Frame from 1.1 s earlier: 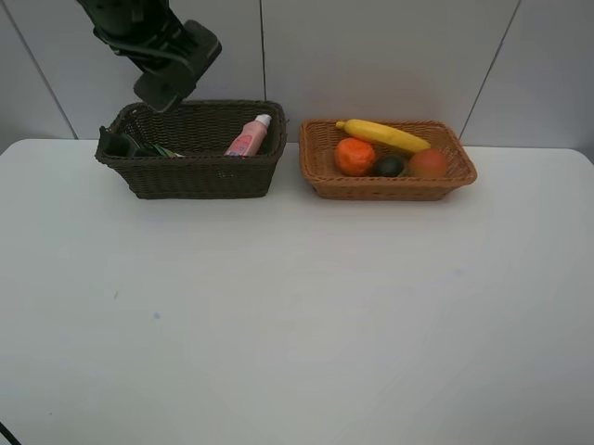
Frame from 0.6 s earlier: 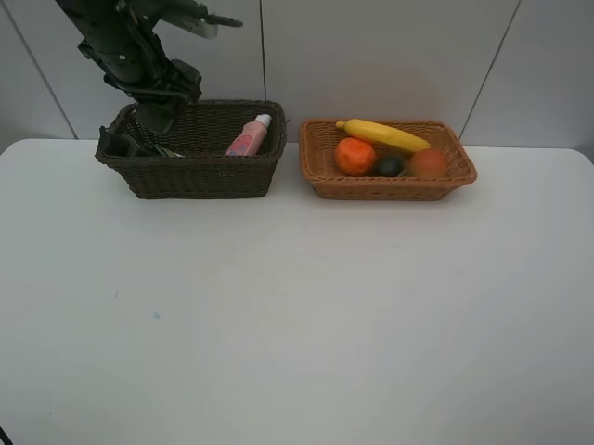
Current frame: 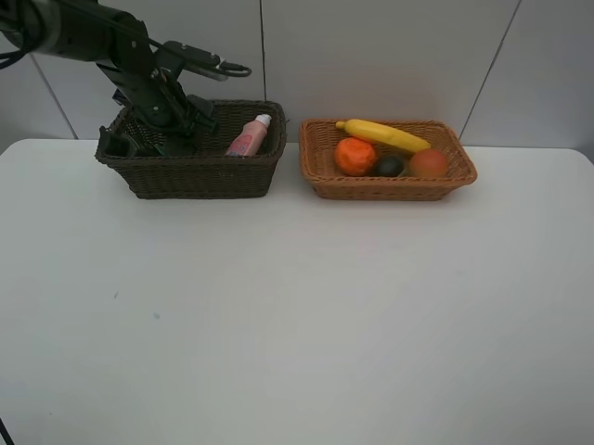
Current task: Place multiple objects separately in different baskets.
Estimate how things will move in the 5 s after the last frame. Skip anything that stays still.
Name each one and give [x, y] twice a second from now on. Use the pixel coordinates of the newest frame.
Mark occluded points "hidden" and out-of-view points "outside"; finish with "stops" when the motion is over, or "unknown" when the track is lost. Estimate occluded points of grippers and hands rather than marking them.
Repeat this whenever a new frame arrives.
dark gray board eraser: [187, 133] [192, 140] [203, 160] stops

